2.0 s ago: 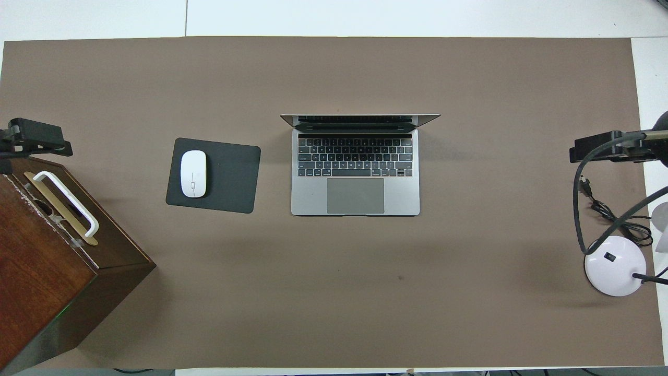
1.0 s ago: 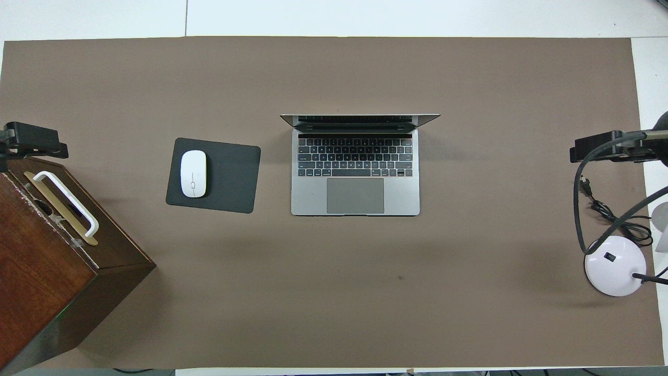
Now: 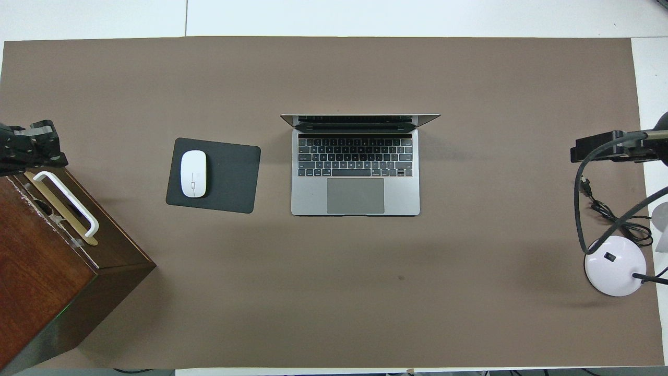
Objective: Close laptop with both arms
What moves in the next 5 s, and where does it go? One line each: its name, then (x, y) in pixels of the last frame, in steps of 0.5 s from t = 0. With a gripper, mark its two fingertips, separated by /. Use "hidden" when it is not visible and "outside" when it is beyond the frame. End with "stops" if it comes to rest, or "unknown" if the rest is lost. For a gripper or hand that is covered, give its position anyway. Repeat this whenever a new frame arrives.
robot's left gripper: (73, 165)/(72, 166) (106, 177)/(106, 177) (148, 170)/(148, 170) (187, 157)/(187, 157) (219, 165)/(219, 165) (256, 177)/(256, 177) (288, 192)/(288, 192) (297, 194)/(297, 195) stops
robot's right gripper: (635, 155)/(575, 155) (605, 155)/(591, 155) (594, 133)/(594, 133) (557, 101)/(556, 101) (536, 71)/(535, 71) (479, 59)/(478, 60) (432, 48)/(431, 48) (396, 49)/(395, 49) (378, 54)/(377, 54) (365, 64)/(364, 64) (364, 78)/(363, 78)

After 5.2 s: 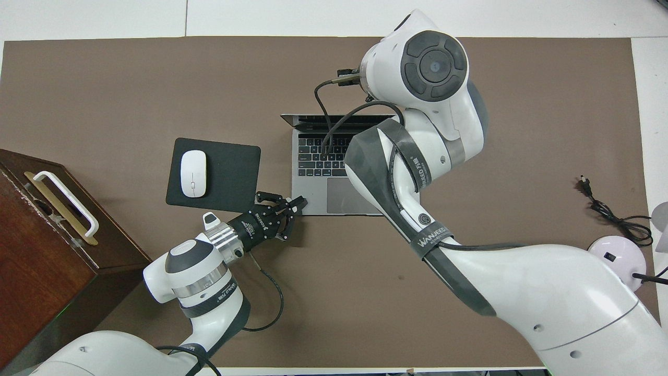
robot's right gripper: (363, 83)/(363, 83) (358, 96)/(358, 96) (355, 113)/(354, 113) (356, 121)/(355, 121) (350, 132)/(350, 132) (351, 141)/(350, 141) (349, 147)/(349, 147) (347, 153)/(347, 153) (347, 157)/(347, 157) stops

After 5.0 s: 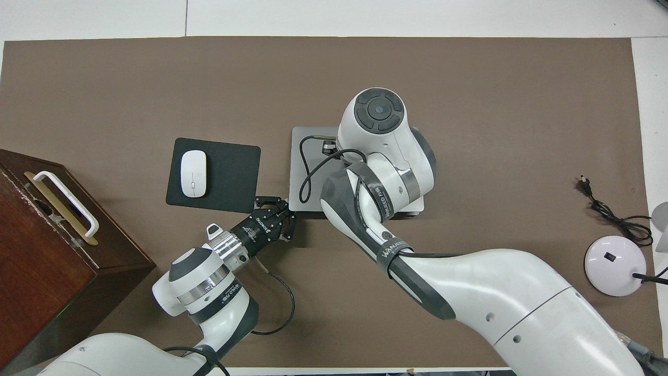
robot's left gripper: (300, 196)/(300, 196) (300, 196)/(300, 196) (300, 196)/(300, 196) (299, 196)/(299, 196) (295, 195)/(296, 195) (292, 196)/(292, 196) (284, 200)/(284, 200) (284, 200)/(284, 200) (284, 200)/(284, 200) (273, 195)/(273, 196) (254, 183)/(255, 183)
robot's right gripper: (348, 161)/(347, 160) (348, 161)/(347, 161) (348, 147)/(347, 147) (358, 133)/(357, 133) (408, 104)/(407, 104) (471, 94)/(471, 94) (523, 105)/(523, 105) (550, 125)/(550, 125) (594, 134)/(578, 136) (640, 139)/(573, 146) (638, 149)/(573, 155)

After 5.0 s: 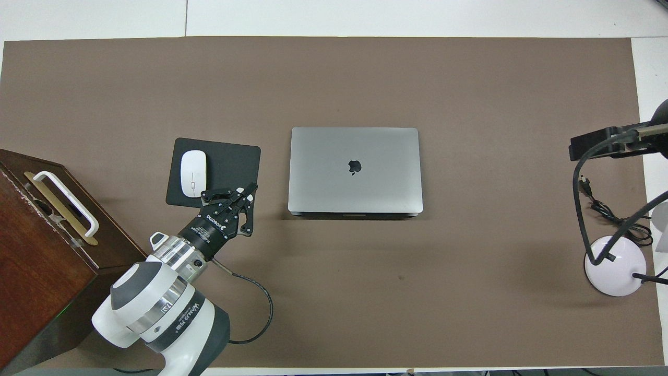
robot's left gripper: (254, 183)/(254, 183) (254, 172)/(255, 172) (228, 156)/(228, 156) (195, 128)/(196, 128) (161, 98)/(162, 98) (137, 74)/(137, 74) (110, 68)/(110, 69) (84, 52)/(84, 53) (102, 52)/(102, 53) (109, 82)/(109, 82) (112, 135)/(112, 135)

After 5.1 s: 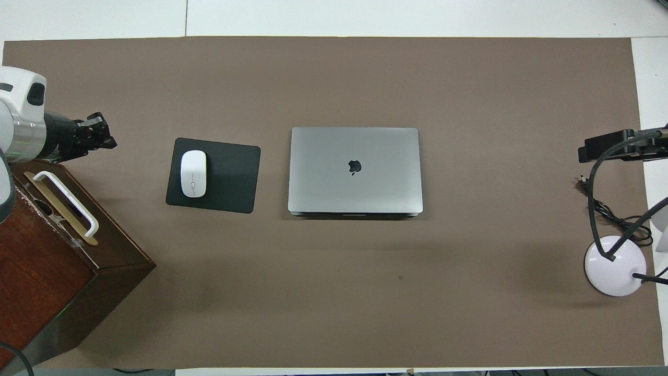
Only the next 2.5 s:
robot's left gripper: (111, 141)/(111, 141) (105, 139)/(88, 151) (109, 172)/(64, 194) (99, 178)/(50, 197) (91, 161)/(36, 177) (88, 146)/(34, 162)

